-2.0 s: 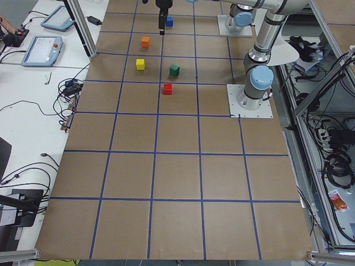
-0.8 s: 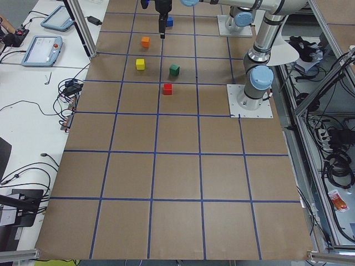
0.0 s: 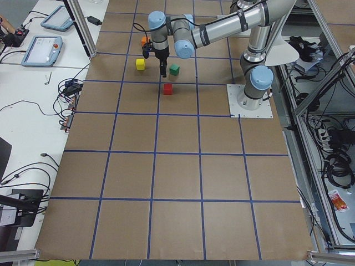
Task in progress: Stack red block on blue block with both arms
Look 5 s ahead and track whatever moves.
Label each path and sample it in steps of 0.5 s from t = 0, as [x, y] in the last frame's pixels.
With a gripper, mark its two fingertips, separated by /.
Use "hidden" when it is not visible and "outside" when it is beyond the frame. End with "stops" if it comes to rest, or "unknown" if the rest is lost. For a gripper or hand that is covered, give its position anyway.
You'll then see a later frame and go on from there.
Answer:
red block: [168, 89] [168, 89] [168, 89] [166, 80] [164, 69] [161, 57] stops
right gripper: [164, 77]/[164, 69] [166, 85]/[166, 77] [168, 93]/[168, 85] [166, 86]/[166, 79] [164, 73]/[164, 67] [162, 60]/[162, 55] [161, 57]/[161, 51] [161, 57]/[161, 50] [163, 49]/[164, 42] [166, 40]/[166, 34] [163, 39]/[163, 32]

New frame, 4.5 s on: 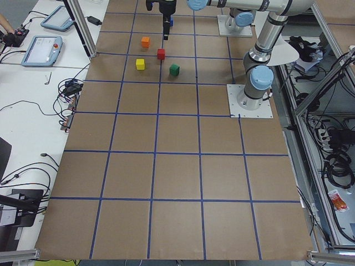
red block: [161, 54] [161, 54] [161, 54] [161, 54] [161, 54] [161, 54] [160, 47] [159, 27] hidden hidden hidden
right gripper: [166, 40]/[166, 33] [163, 39]/[163, 32] [161, 38]/[161, 31] [158, 37]/[158, 30] [156, 38]/[156, 31] [159, 39]/[159, 32] [161, 40]/[161, 33] stops
left gripper: outside outside outside [160, 50]/[160, 44] [160, 55]/[160, 50] [161, 56]/[161, 52] [160, 49]/[160, 45] [159, 29]/[159, 25] [162, 17]/[162, 13] [166, 8]/[166, 5] [167, 11]/[167, 7]

